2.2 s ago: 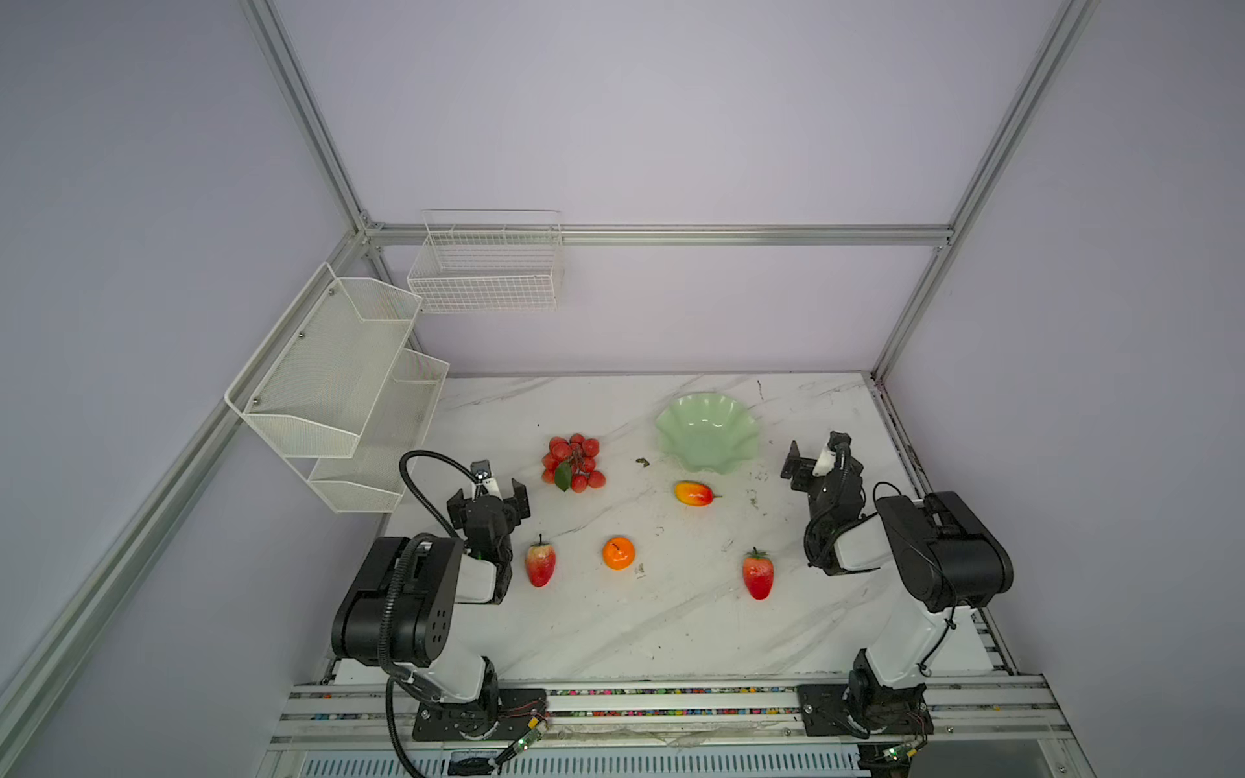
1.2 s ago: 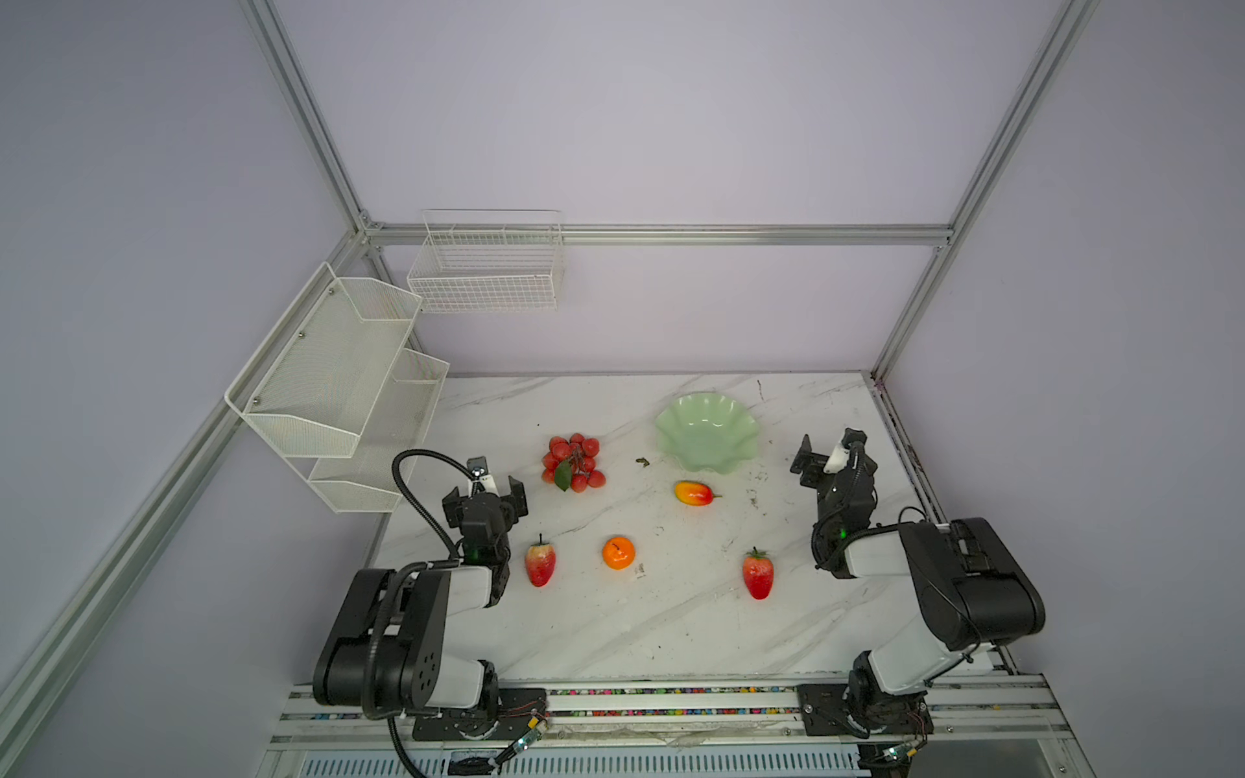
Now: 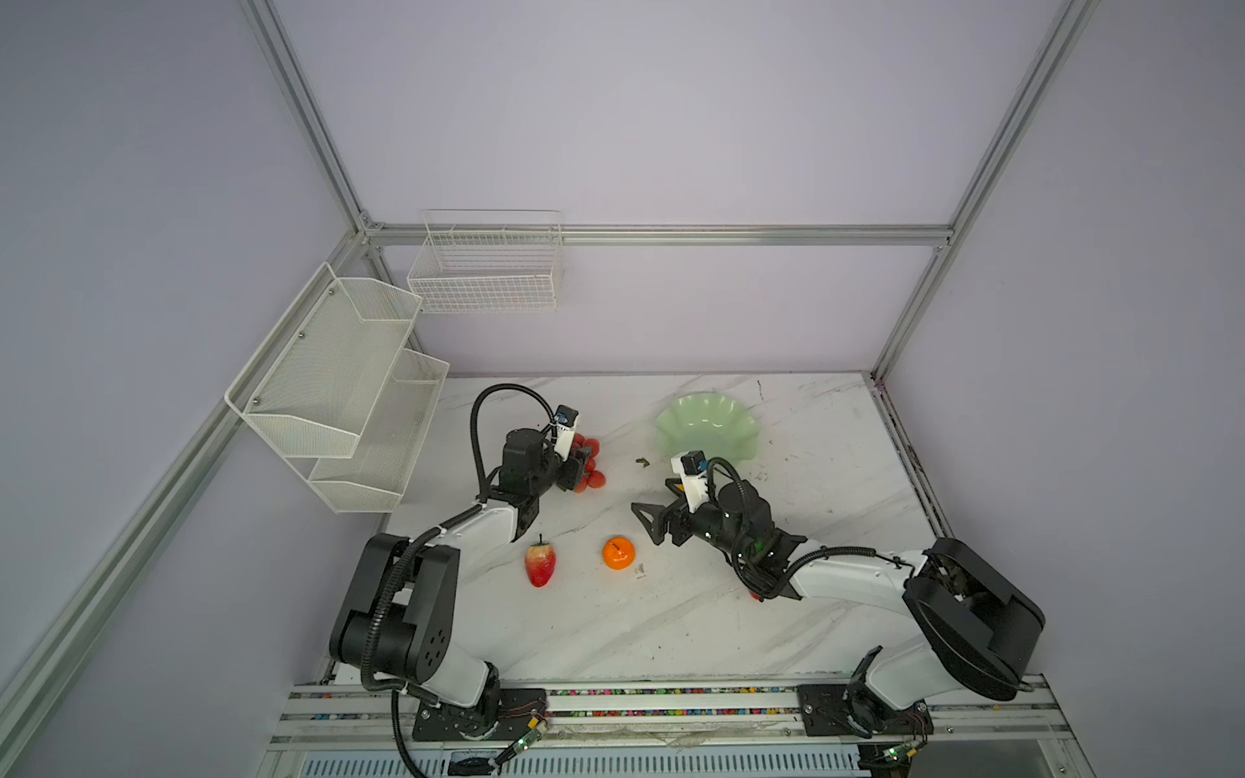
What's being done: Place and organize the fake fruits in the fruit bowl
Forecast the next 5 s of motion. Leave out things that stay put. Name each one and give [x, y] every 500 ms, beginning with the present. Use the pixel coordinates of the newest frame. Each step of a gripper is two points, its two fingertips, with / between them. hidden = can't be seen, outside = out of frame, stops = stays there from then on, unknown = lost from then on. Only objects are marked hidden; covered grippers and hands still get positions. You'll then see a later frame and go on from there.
bunch of red grapes: [572, 463] [586, 456] [599, 449] [692, 409] [710, 430] stops
pale-topped red strawberry: [541, 562] [541, 562] [541, 562] [541, 562] hidden [541, 562] [541, 562] [541, 562] [541, 562] [582, 501] [634, 424]
robot's left gripper: [568, 439]/[591, 449] [578, 442]/[582, 444] [601, 407]/[603, 408] [704, 351]/[706, 352] [725, 396]/[727, 398] [699, 372]/[728, 393] [525, 448]/[575, 448] [506, 558]/[555, 549] [523, 557]/[561, 549] [539, 548]/[565, 542] [629, 417]/[652, 416]
robot's right gripper: [632, 507]/[665, 484] [639, 503]/[673, 478] [681, 479]/[719, 465] [728, 471]/[769, 470] [749, 475]/[791, 476] [740, 483]/[783, 482] [672, 513]/[707, 487] [650, 529]/[679, 497] [650, 531]/[678, 500] [702, 471]/[735, 459] [704, 468]/[737, 461]

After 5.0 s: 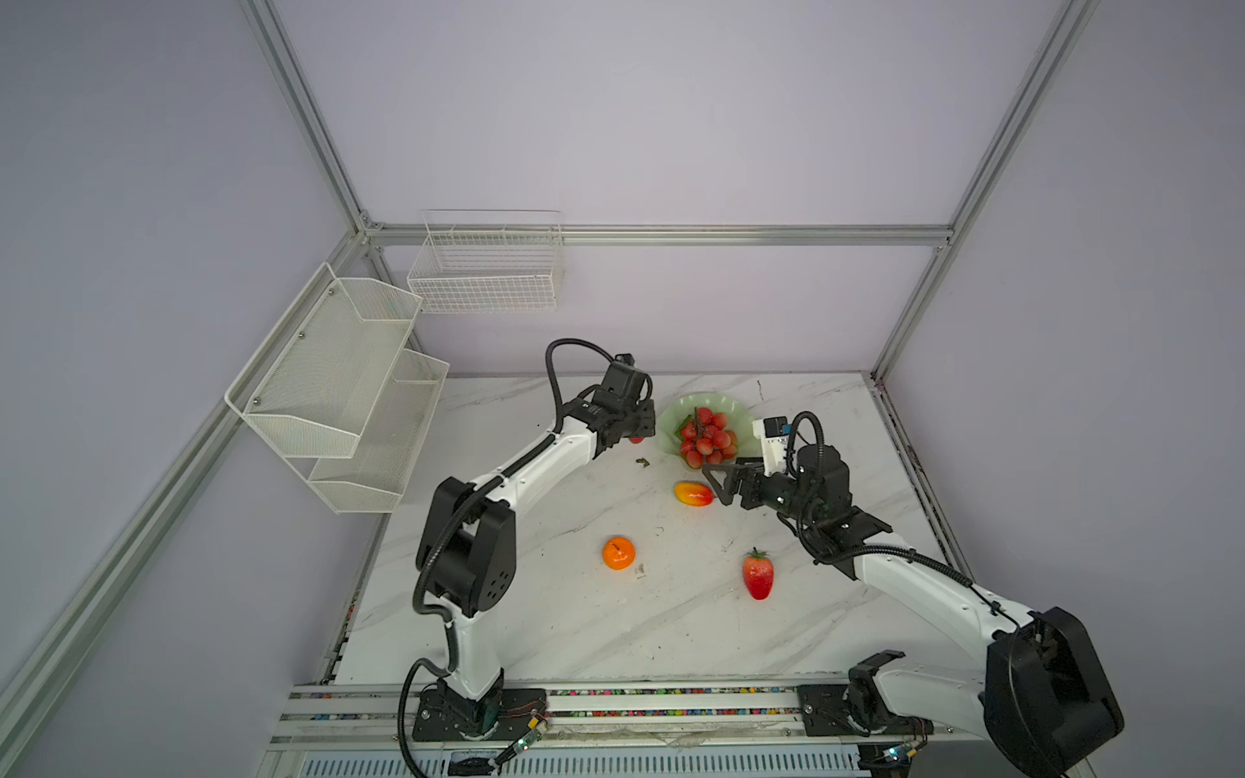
pale-topped red strawberry: [634, 424] [671, 430] stops
red strawberry: [757, 574] [757, 574] [757, 574] [757, 574] [757, 574] [759, 574] [753, 473] [744, 415] [737, 422] stops
robot's left gripper: [629, 417]/[652, 416] [664, 418]/[686, 419] [668, 415]/[696, 416] [646, 405]/[690, 412] [638, 512]/[674, 539] [639, 521]/[675, 546] [624, 496]/[666, 518] [620, 471]/[665, 490] [617, 470]/[662, 487] [617, 471]/[662, 489] [598, 467]/[644, 484]
robot's right gripper: [704, 468]/[737, 461] [709, 464]/[742, 459] [715, 463]/[749, 463] [748, 504]/[786, 518] [747, 560]/[787, 574] [749, 572]/[775, 579] [733, 468]/[757, 474] [728, 411]/[751, 414] [724, 415]/[752, 418] [724, 422]/[758, 424] [695, 478]/[731, 472]

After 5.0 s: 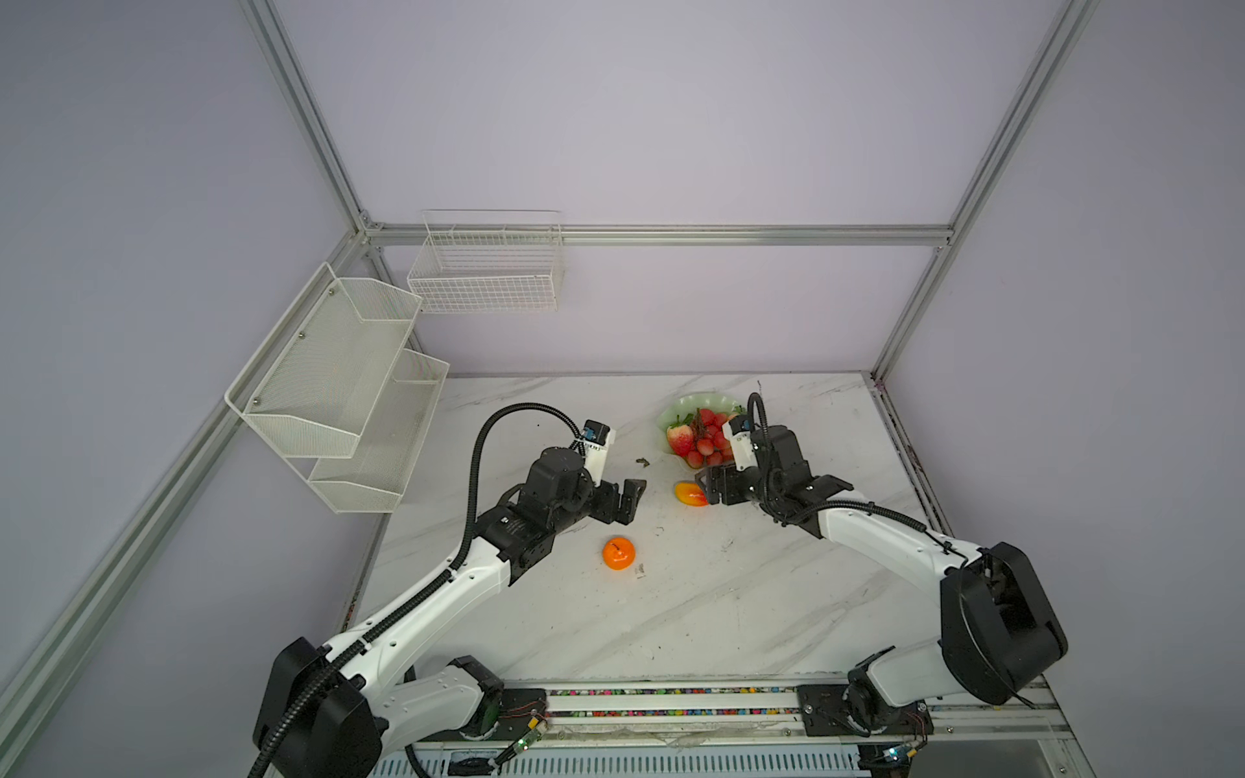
orange-red pear: [694, 494] [694, 494] [691, 494] [683, 494] [677, 494] [691, 473] [726, 437] [725, 450] [723, 452] stops
robot's left gripper: [598, 467]/[644, 484] [598, 472]/[643, 489] [599, 472]/[645, 490] [601, 474]/[646, 491] [601, 474]/[646, 491] [600, 472]/[645, 490] [600, 472]/[646, 490] [601, 473]/[646, 490] [602, 474]/[647, 491] [562, 502]/[611, 512] [517, 533]/[571, 534]
robot's right gripper: [695, 478]/[731, 472] [682, 499]/[716, 491] [675, 497]/[709, 488] [668, 501]/[697, 490] [659, 499]/[683, 488] [664, 478]/[686, 469] [719, 438]/[744, 436] [715, 450]/[739, 446] [712, 449]/[744, 444] [667, 464]/[701, 451] [604, 563]/[636, 533]

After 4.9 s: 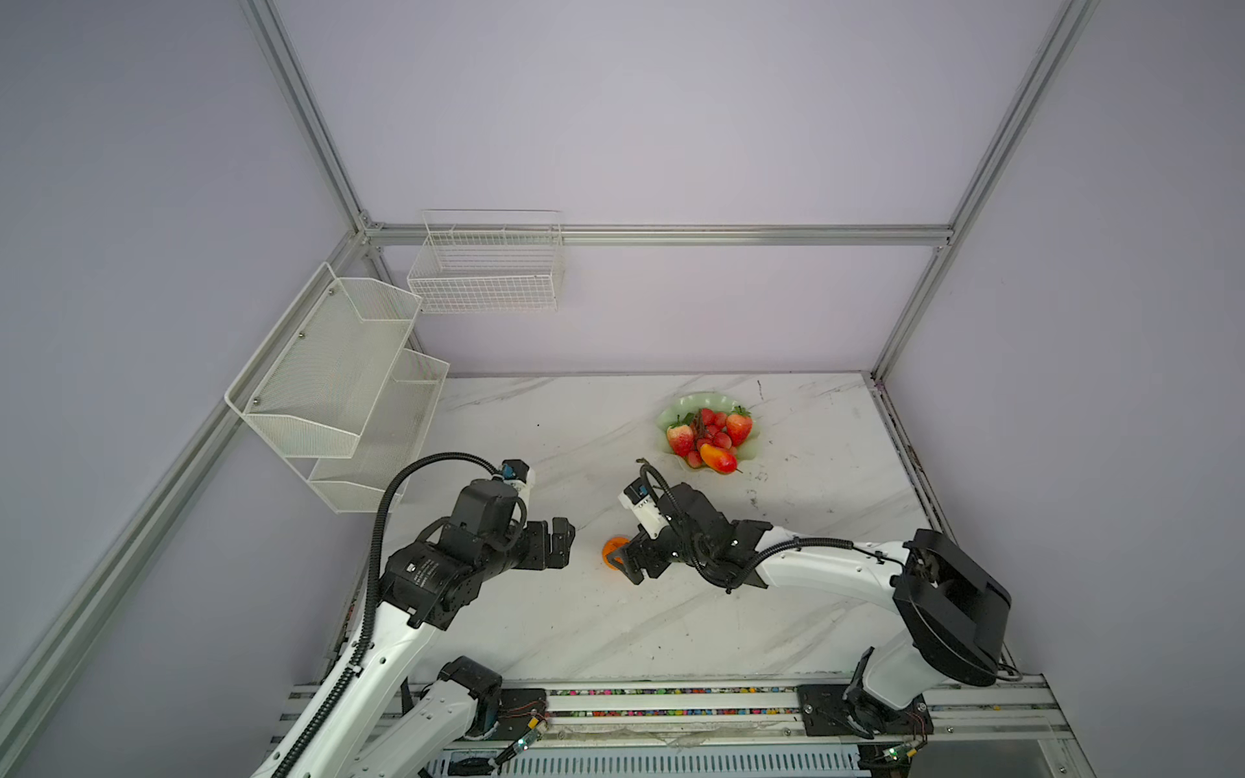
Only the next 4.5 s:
small round orange: [619, 552] [619, 547] [652, 498] [714, 424] stops
robot's left gripper: [520, 530]/[574, 532] [513, 535]/[568, 535] [528, 518]/[581, 518] [586, 489]/[630, 492] [593, 480]/[636, 484] [595, 478]/[637, 484] [498, 473]/[554, 473] [465, 496]/[516, 487] stops
robot's right gripper: [609, 557]/[640, 528] [601, 559]/[626, 540] [643, 477]/[666, 469] [710, 421]/[734, 421] [703, 425]/[728, 424] [701, 418]/[740, 418] [815, 447]/[865, 465] [812, 465]/[862, 479] [792, 454]/[838, 458] [792, 444]/[838, 448]

